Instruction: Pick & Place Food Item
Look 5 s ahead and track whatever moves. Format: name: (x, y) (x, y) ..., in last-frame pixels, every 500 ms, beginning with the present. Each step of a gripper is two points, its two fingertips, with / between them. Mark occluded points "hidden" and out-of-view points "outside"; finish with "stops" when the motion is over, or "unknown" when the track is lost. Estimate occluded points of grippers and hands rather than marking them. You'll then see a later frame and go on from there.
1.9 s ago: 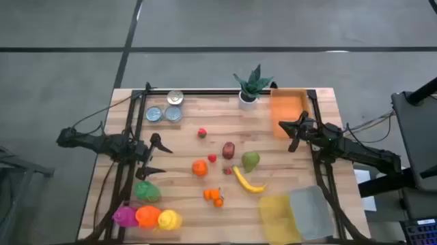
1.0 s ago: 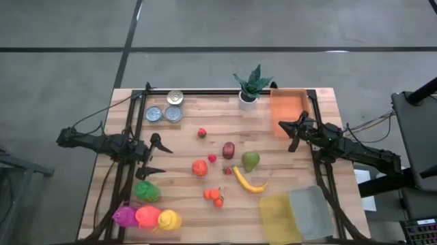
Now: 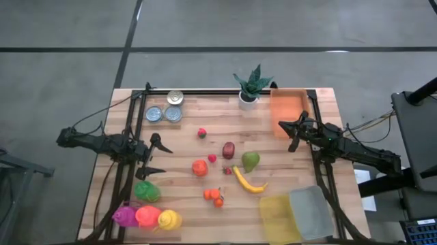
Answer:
robot's left gripper: (173, 154)/(166, 172) (173, 153)/(166, 172) (173, 154)/(166, 172) (168, 155)/(160, 171) (166, 141)/(163, 158) (147, 152)/(144, 170) (139, 173)/(131, 194) (142, 175)/(136, 196) (143, 175)/(139, 196) (145, 175)/(141, 195) (146, 175)/(143, 195)

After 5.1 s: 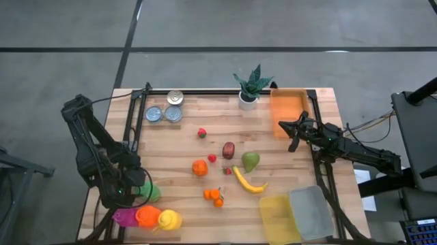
green squeeze bottle: (147, 192) (147, 189) (148, 189) (152, 187) (164, 178) (186, 164) (214, 143) (234, 128) (240, 117) (233, 113) (228, 114)
robot's left gripper: (146, 176)/(143, 195) (145, 178)/(144, 190) (145, 179)/(143, 190) (148, 178)/(146, 190) (156, 169)/(154, 181) (176, 155)/(175, 167) (201, 132)/(203, 145) (223, 119)/(226, 131) (232, 106)/(234, 116) (228, 101)/(232, 109) (215, 107)/(219, 115)

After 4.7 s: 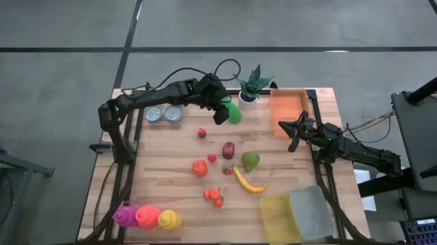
green squeeze bottle: (231, 112) (226, 116) (221, 121) (216, 125) stops
robot's left gripper: (223, 103)/(227, 111) (213, 109)/(217, 116) (211, 111)/(215, 119) (212, 115)/(215, 122) (212, 114)/(217, 123) (215, 109)/(220, 120) (209, 86)/(213, 98) (178, 86)/(182, 100) (173, 89)/(177, 102) (173, 89)/(178, 102) (177, 98)/(181, 110)

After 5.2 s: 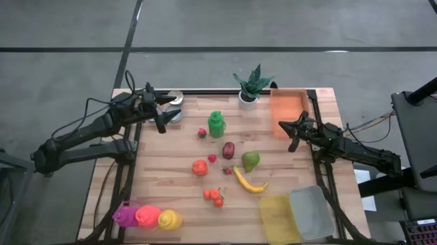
robot's left gripper: (177, 98)/(181, 110) (177, 102)/(181, 114) (176, 110)/(180, 121) (174, 114)/(178, 125) stops
robot's right gripper: (278, 123)/(278, 123) (279, 123)/(279, 123) (289, 114)/(289, 114) (263, 103)/(263, 103) (237, 97)/(237, 97) (226, 101)/(226, 101) (219, 111)/(221, 106) (215, 120)/(217, 107) (213, 121)/(215, 106) (214, 124)/(216, 110) (214, 125)/(216, 110)

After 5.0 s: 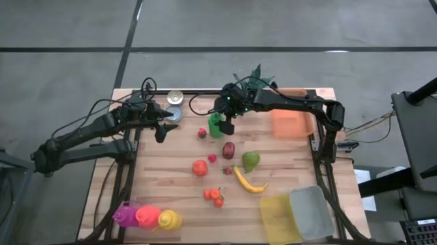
green squeeze bottle: (216, 125) (216, 125) (217, 124) (219, 123) (237, 117) (270, 106) (288, 91) (295, 87) (295, 89) (294, 92) (293, 94)
robot's right gripper: (214, 125)/(216, 110) (213, 122)/(215, 111) (213, 121)/(215, 112) (215, 119)/(217, 111) (236, 114)/(239, 105) (271, 100)/(277, 93) (289, 81)/(298, 78) (294, 77)/(303, 76) (295, 77)/(304, 77) (293, 82)/(302, 82) (293, 81)/(303, 82)

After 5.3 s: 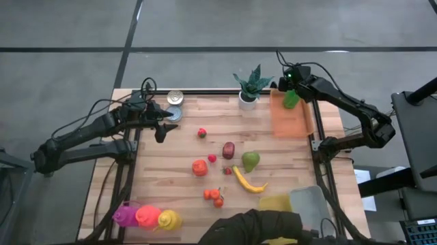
robot's left gripper: (173, 115)/(178, 126) (173, 115)/(178, 126) (173, 115)/(178, 126) (173, 115)/(178, 126) (173, 115)/(178, 126) (173, 115)/(178, 126) (173, 115)/(178, 126) (173, 124)/(177, 130) (170, 131)/(173, 141) (166, 165)/(167, 183) (163, 198)/(160, 216)
robot's right gripper: (293, 82)/(303, 83) (293, 81)/(304, 82) (292, 72)/(303, 71) (279, 93)/(287, 86) (275, 109)/(279, 100) stops

